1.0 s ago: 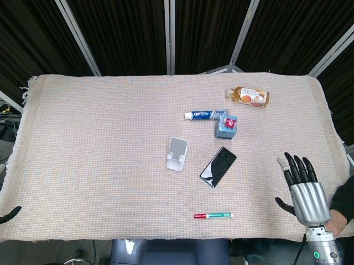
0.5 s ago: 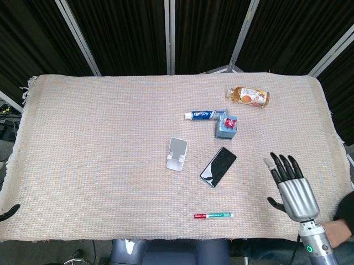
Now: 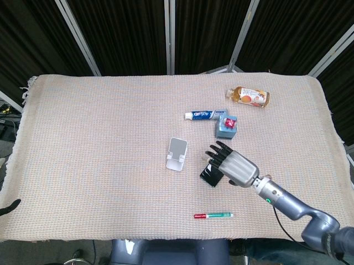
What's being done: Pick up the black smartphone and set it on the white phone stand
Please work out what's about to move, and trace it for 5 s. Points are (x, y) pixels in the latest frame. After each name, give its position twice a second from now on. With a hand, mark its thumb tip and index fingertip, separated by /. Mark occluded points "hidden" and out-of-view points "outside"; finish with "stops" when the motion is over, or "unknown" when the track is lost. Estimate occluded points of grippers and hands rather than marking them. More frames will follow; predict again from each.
black smartphone: (218, 167) (218, 167) (218, 167) (218, 167) (218, 167) (218, 167) (220, 167) (220, 163) (215, 147) (188, 140) (175, 138)
right robot hand: (230, 182)/(202, 158) (225, 174)/(201, 162) (225, 174)/(201, 162) (226, 173)/(205, 162) (226, 172)/(204, 163) (224, 174)/(205, 167) (225, 174)/(206, 167) (227, 170)/(208, 164) (222, 155)/(201, 152) (197, 144)/(178, 142) (186, 138)/(167, 139)
left robot hand: (20, 200)/(4, 160) (21, 199)/(7, 158) (23, 198)/(8, 158) (25, 198)/(11, 158) (25, 198)/(12, 158) (25, 199)/(12, 158) (26, 198)/(13, 158) (26, 198)/(12, 157) (24, 198)/(8, 157) (20, 197)/(4, 157) (18, 197)/(3, 157)

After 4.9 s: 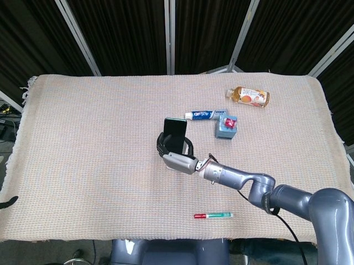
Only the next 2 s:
black smartphone: (174, 137) (180, 139) stops
right robot hand: (185, 138)/(166, 139) (191, 140)/(171, 140) (191, 144)/(170, 143) (191, 144)/(167, 145) (194, 143)/(164, 147)

